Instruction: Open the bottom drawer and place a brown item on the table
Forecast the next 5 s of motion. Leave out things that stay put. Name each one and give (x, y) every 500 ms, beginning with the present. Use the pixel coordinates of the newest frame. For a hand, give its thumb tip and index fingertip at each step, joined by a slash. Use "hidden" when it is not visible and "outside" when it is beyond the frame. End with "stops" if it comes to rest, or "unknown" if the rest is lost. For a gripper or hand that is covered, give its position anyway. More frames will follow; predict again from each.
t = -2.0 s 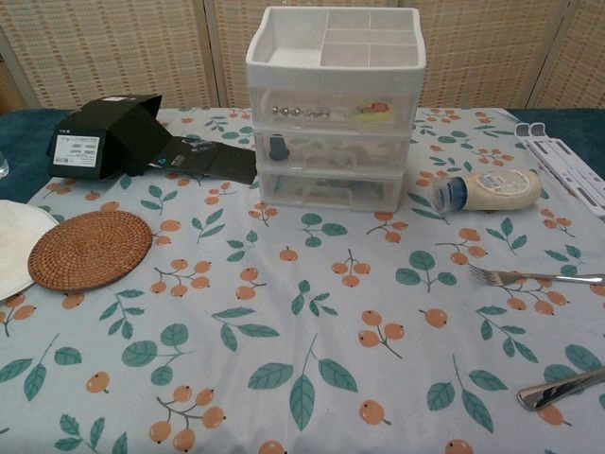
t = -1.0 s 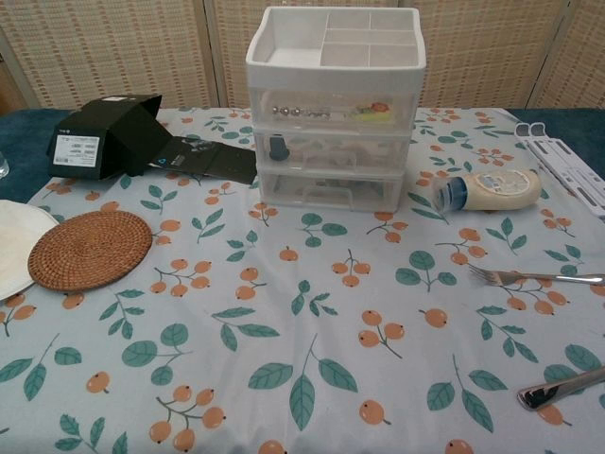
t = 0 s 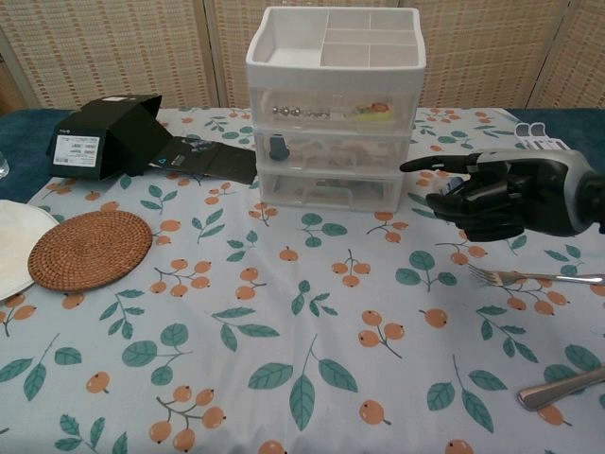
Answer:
five-fingered robot hand: (434, 214)/(401, 168) (377, 208)/(356, 183) (352, 208)/(334, 199) (334, 204)/(316, 201) (325, 202)/(308, 201) (321, 202)/(305, 202) (317, 208)/(302, 206) (319, 219)/(307, 210) (327, 225)/(313, 204) (363, 214)/(346, 186) (372, 213)/(354, 186)

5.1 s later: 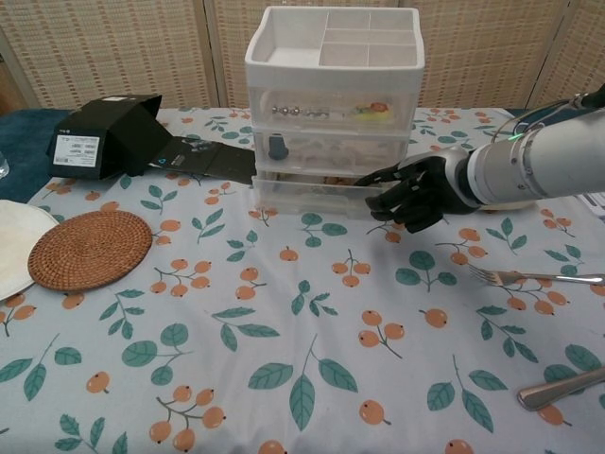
clear plastic bottom drawer: (327, 184) (326, 192) (323, 208) (321, 218) (321, 224) stops
brown pom-pom keychain with beads: (343, 175) (344, 184) (344, 199) (342, 209) (340, 215) stops
yellow binder clip: hidden (282, 177) (280, 189) (277, 199) (275, 204) stops
five-fingered robot hand: (372, 214)/(354, 187) (374, 228)/(351, 204) (376, 248)/(347, 223) (379, 260)/(347, 232) (380, 250)/(349, 218) (373, 223)/(335, 179) (362, 214)/(317, 168) (354, 215)/(301, 173) (357, 221)/(306, 190) (359, 223)/(308, 199) (361, 222)/(312, 202)

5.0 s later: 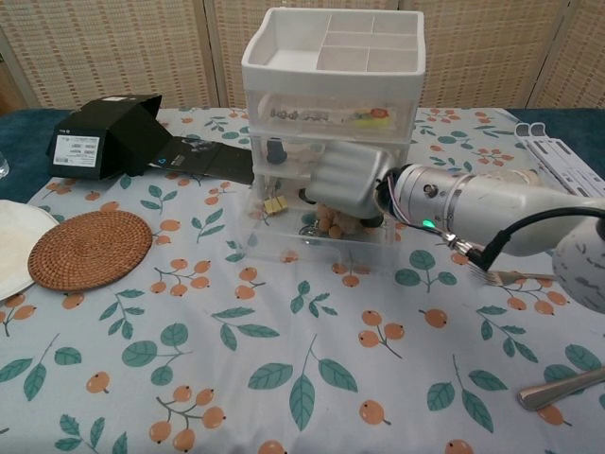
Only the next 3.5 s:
brown pom-pom keychain with beads: (340, 215) (341, 217) (336, 205) (383, 178) (406, 207) (386, 261) (370, 282) (372, 285)
five-fingered robot hand: (361, 222)/(312, 202) (359, 223)/(318, 206) (354, 210)/(317, 195) (400, 187)/(366, 166) (428, 218)/(391, 191) (409, 262)/(361, 231) (413, 247)/(354, 203) (452, 214)/(392, 159)

